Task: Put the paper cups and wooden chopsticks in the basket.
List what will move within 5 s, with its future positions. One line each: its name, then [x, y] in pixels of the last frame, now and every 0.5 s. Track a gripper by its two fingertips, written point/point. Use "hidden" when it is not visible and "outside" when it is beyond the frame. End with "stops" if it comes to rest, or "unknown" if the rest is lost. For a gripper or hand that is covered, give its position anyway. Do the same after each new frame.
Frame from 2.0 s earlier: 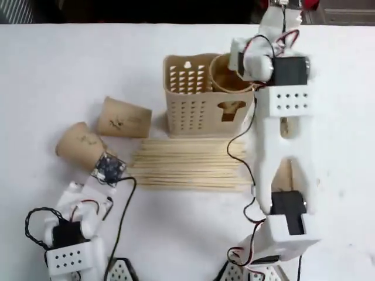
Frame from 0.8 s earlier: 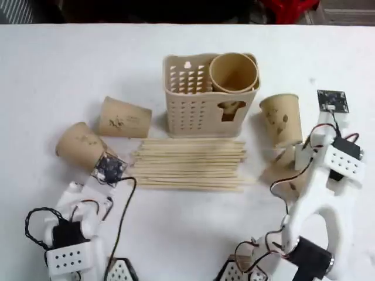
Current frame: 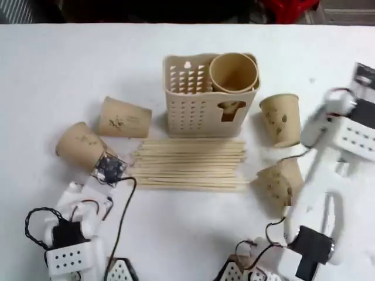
brown paper cup: [282, 186] [280, 187] [283, 188] [293, 191] [327, 171] [330, 113] [258, 46] [234, 44] [235, 57] [234, 70] [233, 80]
right gripper: [305, 140]/[319, 148] [276, 154]/[299, 163] [287, 164]/[302, 171] [307, 173]/[315, 178] [346, 162]/[351, 166] [349, 117]/[354, 121] [281, 59]/[288, 61] [256, 53]/[263, 54] [257, 60]/[264, 61] [276, 66]/[287, 69] [292, 73]/[307, 78]

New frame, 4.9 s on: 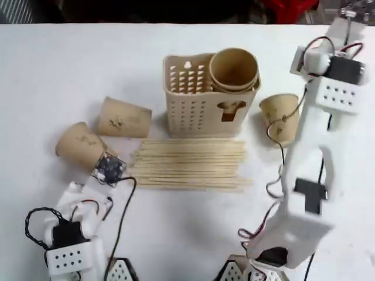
brown paper cup: [281, 120] [281, 121] [287, 125] [285, 117] [262, 85] [238, 52] [229, 59] [234, 74] [234, 76] stops
left gripper: [101, 176]/[108, 180] [101, 176]/[108, 180] [101, 176]/[108, 180] [101, 176]/[108, 180] [101, 176]/[108, 180] [101, 176]/[108, 180] [101, 176]/[108, 180] [101, 176]/[108, 180] [91, 176]/[99, 181] [75, 178]/[85, 182] [44, 159]/[60, 160]
right gripper: [295, 70]/[309, 76] [285, 85]/[299, 90] [289, 100]/[300, 104] [293, 95]/[302, 98] [274, 71]/[282, 73] [255, 47]/[263, 49] [244, 54]/[253, 55] [245, 69]/[257, 70] [248, 76]/[262, 78] [254, 84]/[269, 86] [265, 111]/[279, 113]

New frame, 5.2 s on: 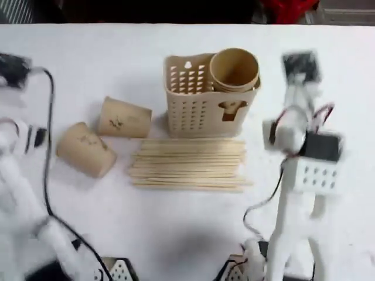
brown paper cup: [86, 150] [86, 150] [75, 166] [62, 199] [53, 229] [53, 231] [56, 227] [41, 204] [22, 196] [13, 209] hidden
left gripper: [22, 139]/[43, 137] [39, 130]/[73, 128] [54, 144]/[94, 140] [33, 151]/[71, 142] [25, 211]/[60, 206] [25, 225]/[48, 219] [25, 225]/[34, 215] [15, 197]/[23, 190] [12, 184]/[27, 180] [2, 193]/[13, 180] [0, 209]/[22, 205]
right gripper: [272, 133]/[284, 135] [254, 179]/[261, 177] [254, 182]/[261, 180] stops

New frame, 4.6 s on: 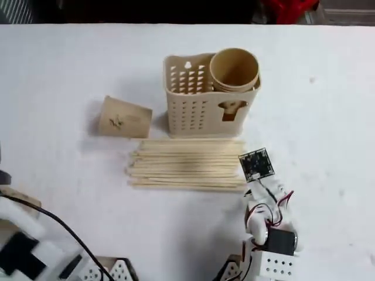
brown paper cup: [12, 213] hidden hidden hidden hidden hidden hidden [230, 54] [233, 70] [234, 75] [234, 75]
left gripper: [0, 196]/[9, 180] [0, 213]/[25, 211] outside [0, 161]/[0, 163] [2, 136]/[21, 132] [49, 109]/[77, 104] [126, 92]/[148, 91] [204, 74]/[218, 78] [234, 69]/[258, 82] [166, 61]/[192, 68] [91, 77]/[117, 76]
right gripper: [254, 183]/[261, 180] [254, 183]/[261, 180] [254, 183]/[261, 180] [254, 183]/[261, 180] [254, 183]/[261, 180] [256, 182]/[263, 180] [259, 182]/[266, 180] [261, 182]/[268, 180] stops

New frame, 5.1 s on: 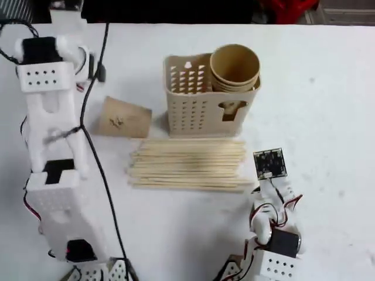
brown paper cup: [124, 118] [124, 119] [116, 119] [94, 121] [89, 121] [82, 120] [70, 124] [56, 130] [48, 133] stops
left gripper: [76, 82]/[103, 80] [90, 101]/[109, 98] [88, 111]/[101, 107] [53, 120]/[62, 117] [53, 100]/[65, 96] [51, 111]/[61, 109] [46, 119]/[59, 117] [41, 122]/[58, 121] [38, 126]/[56, 127] [37, 132]/[51, 135] [35, 138]/[47, 142]

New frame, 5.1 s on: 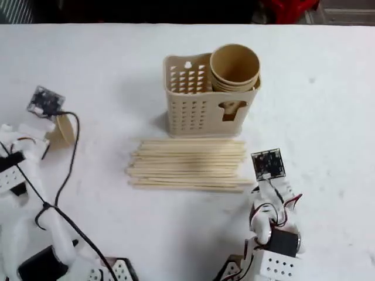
brown paper cup: [49, 132] [47, 133] [40, 138] [22, 139] [17, 144] [16, 144] [33, 120] [51, 97] [112, 85] [203, 80] [236, 67]
left gripper: [35, 139]/[46, 144] [25, 143]/[36, 146] [50, 126]/[79, 124] [36, 146]/[47, 149] [16, 157]/[25, 159] [16, 157]/[25, 159] [26, 131]/[34, 133] [36, 104]/[44, 107] [94, 86]/[102, 90] [184, 74]/[193, 79] [212, 61]/[220, 67]

